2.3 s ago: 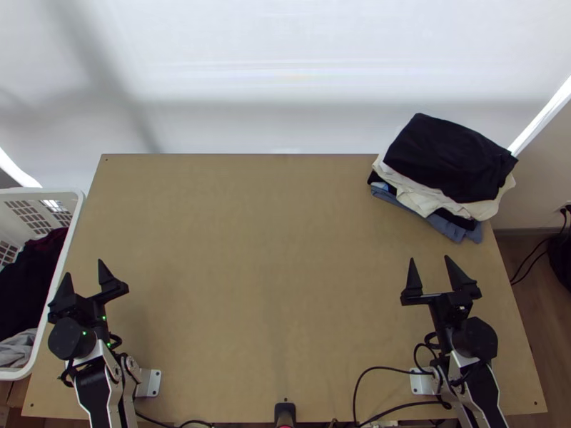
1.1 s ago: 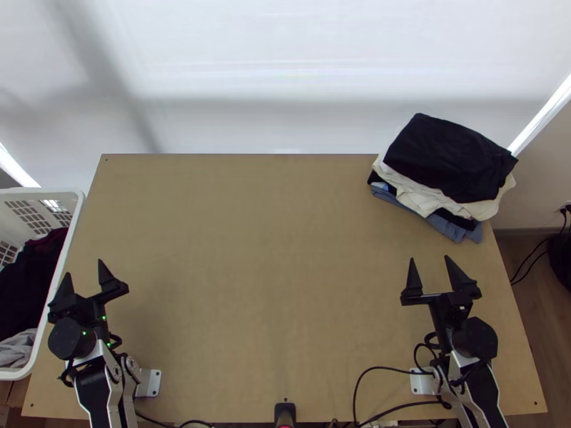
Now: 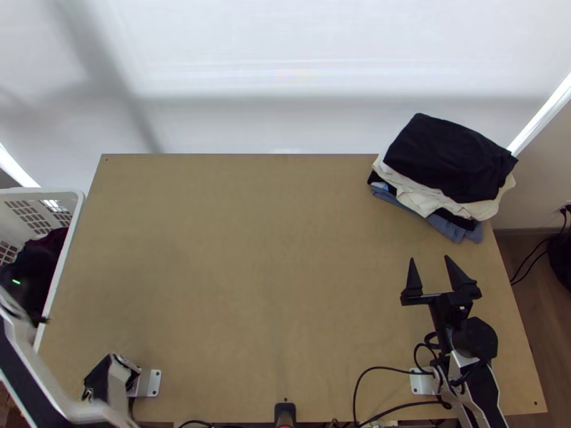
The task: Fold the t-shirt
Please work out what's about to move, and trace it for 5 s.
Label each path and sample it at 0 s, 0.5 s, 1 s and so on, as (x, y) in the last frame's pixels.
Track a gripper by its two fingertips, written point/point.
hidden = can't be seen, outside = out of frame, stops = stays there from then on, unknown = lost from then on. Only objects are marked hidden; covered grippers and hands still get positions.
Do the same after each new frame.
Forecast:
light grey t-shirt: hidden (14, 350) (14, 350) (14, 350) (14, 350) (15, 329) (15, 309) (16, 298) (19, 279) (40, 249) (70, 234)
robot's left gripper: (18, 259)/(18, 259) (6, 273)/(6, 273) (25, 301)/(25, 301) (41, 318)/(41, 318) (43, 319)/(43, 319) (10, 295)/(10, 295) outside outside outside outside outside

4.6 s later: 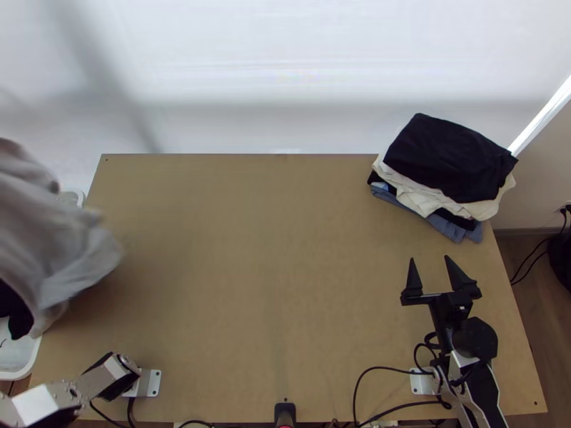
light grey t-shirt: (45, 243) (76, 232) (134, 230) (229, 237) (262, 269) (273, 293) (279, 297) (285, 300) stops
robot's left gripper: outside outside (105, 55)/(157, 51) (256, 70)/(324, 101) (341, 140)/(402, 178) (352, 246)/(352, 246) (251, 188)/(251, 188) (202, 210)/(202, 210) (196, 268)/(196, 268) (200, 291)/(200, 291) (199, 293)/(199, 293)
robot's right gripper: (430, 256)/(430, 256) (430, 256)/(430, 256) (430, 256)/(430, 256) (430, 256)/(430, 256) (430, 256)/(430, 256) (430, 256)/(430, 256) (430, 256)/(430, 256) (430, 256)/(430, 256) (429, 256)/(429, 256) (408, 260)/(408, 260) (402, 263)/(402, 263)

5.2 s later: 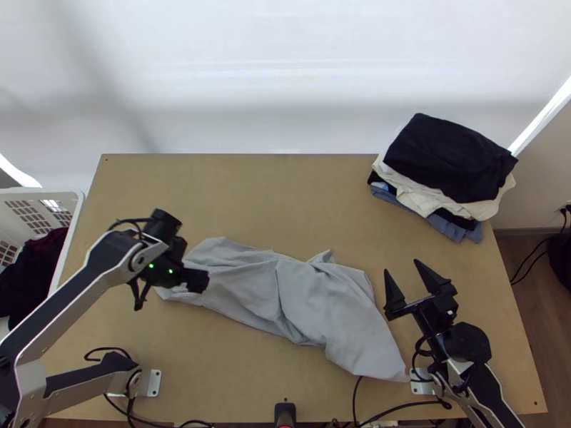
light grey t-shirt: (285, 300) (285, 300) (286, 301) (287, 302) (287, 302) (287, 302) (287, 302) (292, 296) (296, 289) (298, 280) (297, 270)
robot's left gripper: (194, 286)/(194, 286) (172, 247)/(172, 247) (110, 212)/(110, 212) (83, 220)/(83, 220) (84, 221)/(84, 221) (83, 221)/(83, 221) (102, 229)/(102, 229) (185, 294)/(185, 294) (204, 289)/(204, 289) (232, 295)/(232, 295) (250, 289)/(250, 289)
robot's right gripper: (400, 263)/(400, 263) (378, 242)/(378, 242) (278, 221)/(278, 221) (234, 233)/(234, 233) (223, 230)/(223, 230) (224, 239)/(224, 239) (223, 237)/(223, 237) (232, 209)/(232, 209) (247, 188)/(247, 188) (265, 164)/(265, 164) (282, 146)/(282, 146)

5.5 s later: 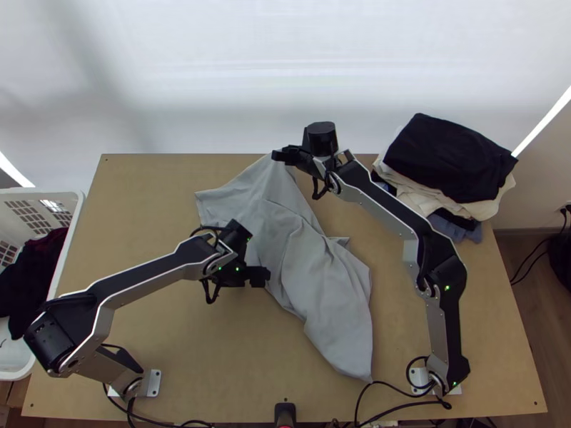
light grey t-shirt: (296, 260) (296, 260) (296, 260) (296, 260) (291, 252) (267, 211) (248, 181) (252, 200) (256, 238) (263, 246) (266, 251)
robot's left gripper: (255, 285)/(255, 285) (259, 276)/(259, 276) (258, 275)/(258, 275) (253, 270)/(253, 270) (248, 260)/(248, 260) (181, 198)/(210, 185) (110, 139)/(141, 121) (128, 177)/(160, 164) (163, 232)/(194, 228) (195, 283)/(214, 287) (199, 288)/(209, 290)
robot's right gripper: (283, 145)/(283, 145) (281, 150)/(281, 150) (282, 152)/(282, 152) (282, 152)/(282, 152) (284, 150)/(284, 150) (314, 104)/(314, 104) (352, 60)/(352, 60) (361, 112)/(361, 112) (364, 200)/(364, 200) (362, 264)/(362, 264) (366, 284)/(366, 284)

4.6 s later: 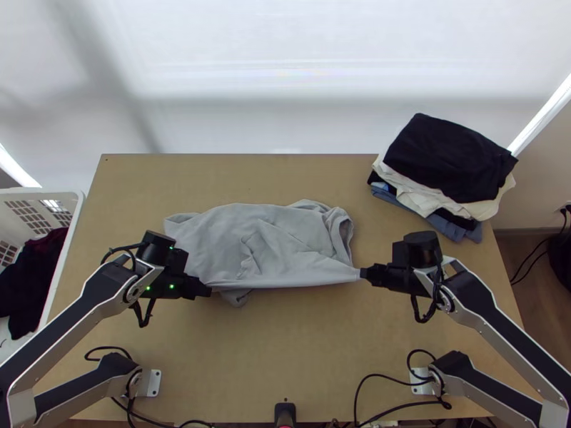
light grey t-shirt: (265, 248) (266, 252) (266, 252) (266, 251) (266, 251) (266, 251) (266, 250) (266, 246) (271, 244) (277, 241) (281, 239)
robot's left gripper: (195, 285)/(215, 289) (190, 285)/(219, 291) (189, 281)/(219, 286) (189, 276)/(219, 281) (189, 273)/(219, 278) (189, 272)/(219, 277) (199, 273)/(209, 274) (186, 246)/(186, 246) (153, 219)/(153, 219) (172, 222)/(172, 222) (178, 237)/(178, 237)
robot's right gripper: (361, 270)/(361, 270) (367, 283)/(367, 283) (348, 262)/(348, 262) (318, 250)/(318, 250) (315, 248)/(315, 248) (315, 255)/(315, 255) (312, 255)/(312, 255) (330, 240)/(330, 240) (341, 239)/(341, 239) (382, 204)/(382, 204) (390, 200)/(390, 200)

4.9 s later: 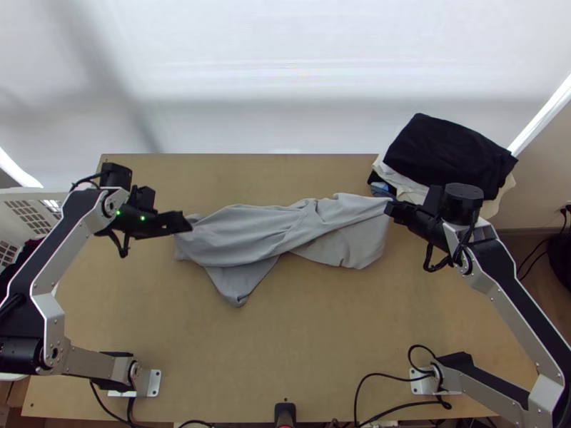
light grey t-shirt: (281, 239) (281, 239) (281, 239) (280, 236) (280, 232) (276, 211) (267, 165) (265, 155) (274, 225) (274, 287) (268, 286)
robot's left gripper: (181, 230)/(181, 230) (174, 252)/(174, 252) (173, 253)/(173, 253) (184, 254)/(184, 254) (177, 222)/(177, 222) (128, 184)/(151, 182) (18, 143)/(61, 130) outside outside (103, 251)/(132, 238) (134, 230)/(159, 216)
robot's right gripper: (390, 199)/(390, 199) (388, 199)/(388, 199) (387, 199)/(387, 199) (384, 199)/(384, 199) (385, 198)/(385, 198) (400, 157)/(400, 157) (467, 61)/(467, 61) outside outside (451, 192)/(451, 192) (396, 177)/(396, 177)

